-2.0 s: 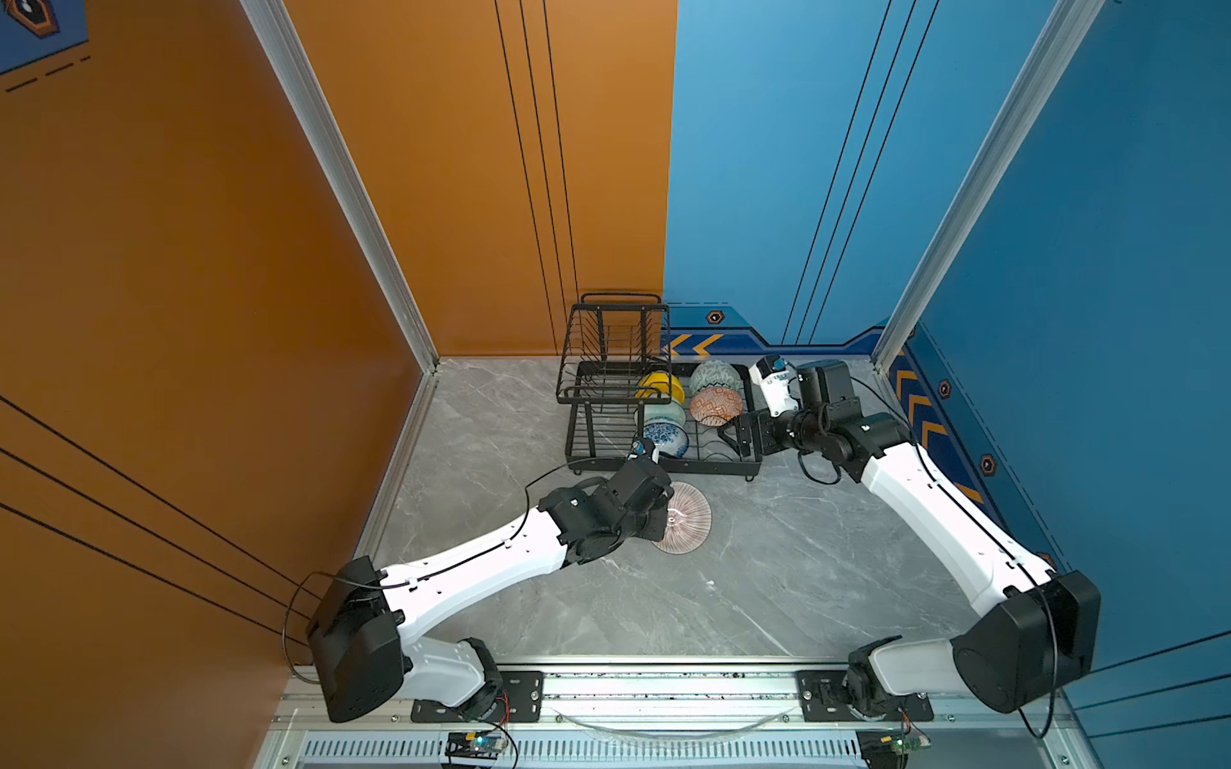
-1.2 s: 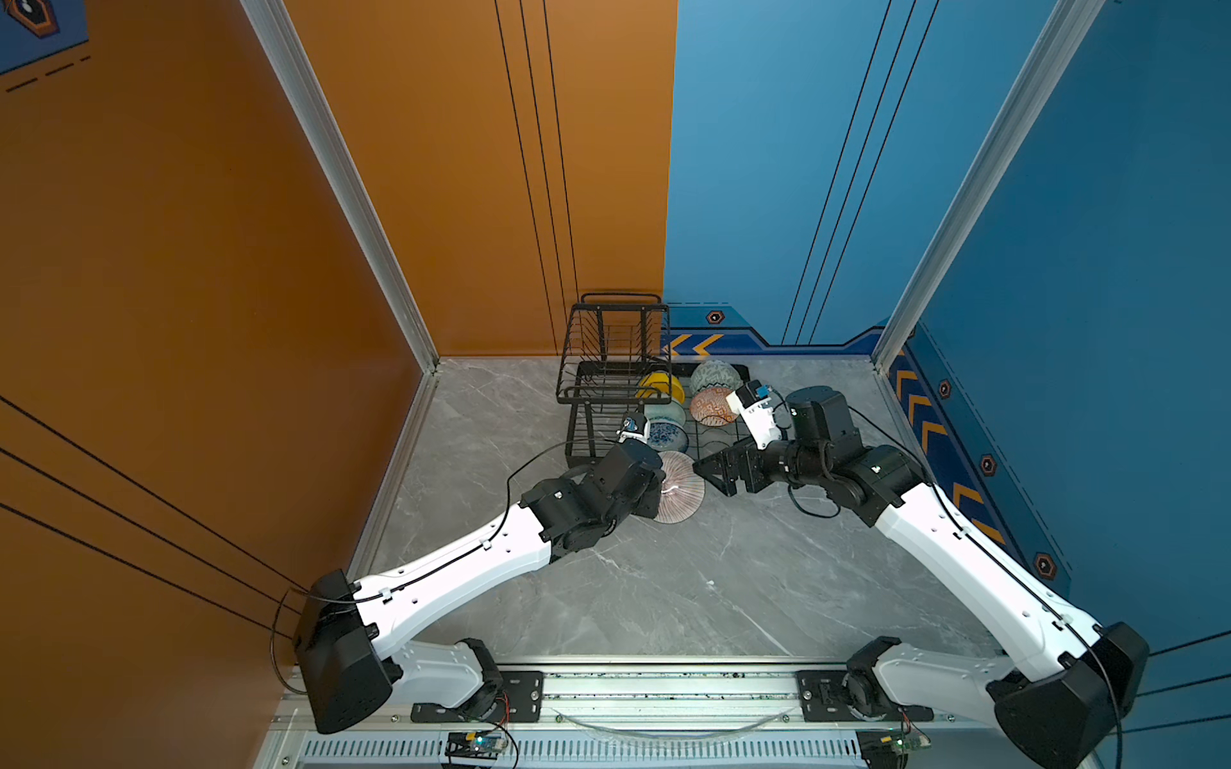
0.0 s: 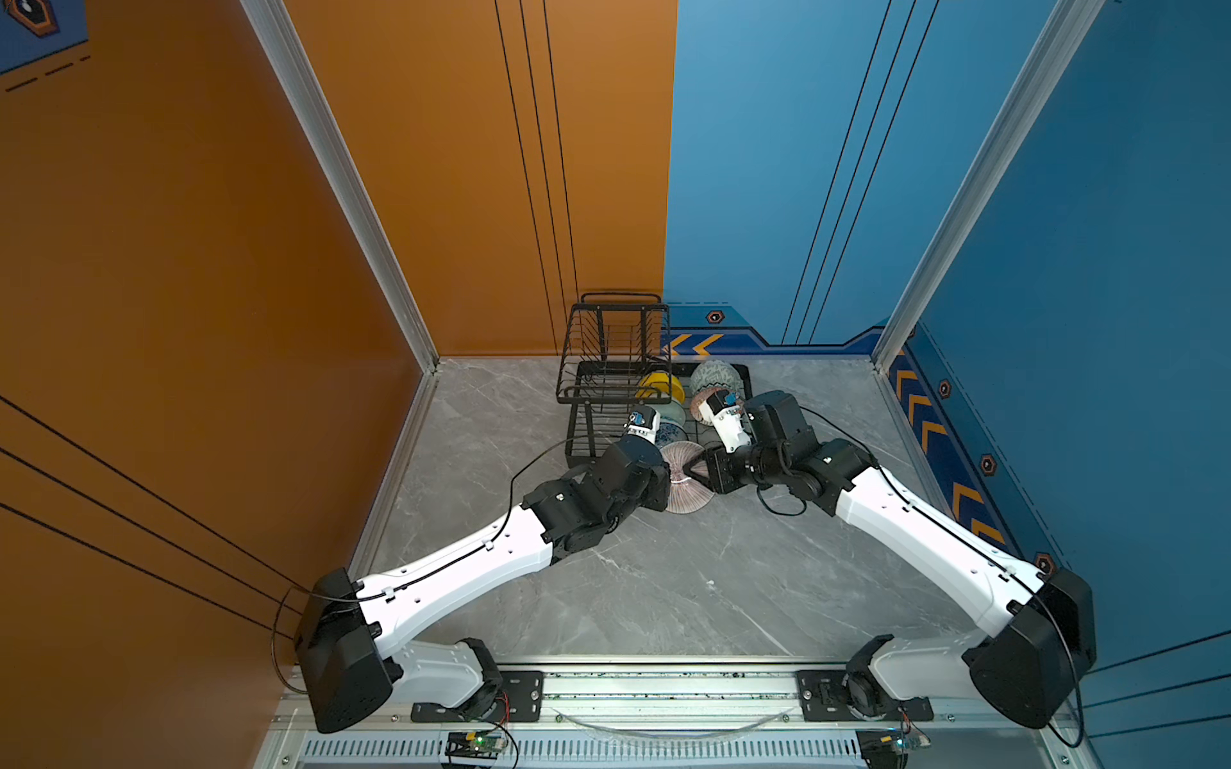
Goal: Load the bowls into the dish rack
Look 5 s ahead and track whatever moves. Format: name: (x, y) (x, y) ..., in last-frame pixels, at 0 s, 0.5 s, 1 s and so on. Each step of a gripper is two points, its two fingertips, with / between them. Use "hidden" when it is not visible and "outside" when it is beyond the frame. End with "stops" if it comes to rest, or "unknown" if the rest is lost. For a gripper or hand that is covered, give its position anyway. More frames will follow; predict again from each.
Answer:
pink striped bowl: (681, 477) (682, 475) (686, 475) (695, 473) (708, 467) (722, 456) (727, 438) (723, 429) stops
robot's left gripper: (657, 462)/(663, 463) (660, 460)/(665, 461) (660, 461)/(666, 462) (654, 460)/(688, 469) (643, 466)/(693, 480) (618, 475)/(668, 491) (607, 469)/(658, 486) stops
robot's right gripper: (687, 468)/(701, 464) (692, 468)/(697, 466) (693, 469)/(698, 467) (704, 467)/(709, 465) (722, 459)/(727, 457) (739, 444)/(745, 442) (749, 419)/(754, 415) (743, 407)/(748, 403) (727, 407)/(729, 403) stops

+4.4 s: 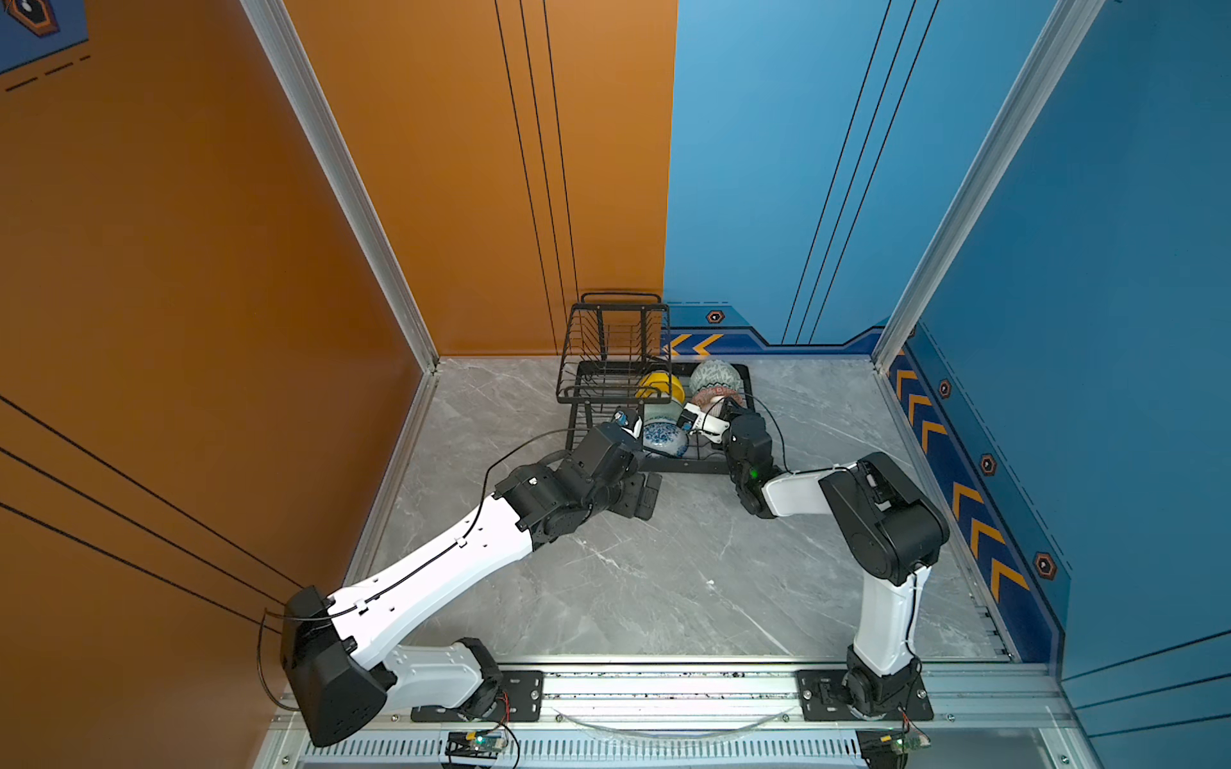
robot's left gripper: (605, 467)/(655, 485) (603, 466)/(653, 483) (603, 466)/(653, 481) (603, 465)/(652, 481) (600, 466)/(650, 481) (597, 467)/(647, 483) (595, 468)/(646, 484) (585, 465)/(635, 479) (529, 458)/(582, 466) (444, 493)/(494, 479) (456, 490)/(501, 477)
robot's right gripper: (727, 402)/(729, 398) (730, 405)/(732, 401) (726, 414)/(728, 410) (726, 413)/(728, 409) (722, 418)/(728, 407) (722, 415)/(733, 398) (719, 417)/(741, 387) (725, 421)/(756, 386) (759, 409)/(811, 385) (805, 446)/(859, 453) (825, 461)/(877, 476)

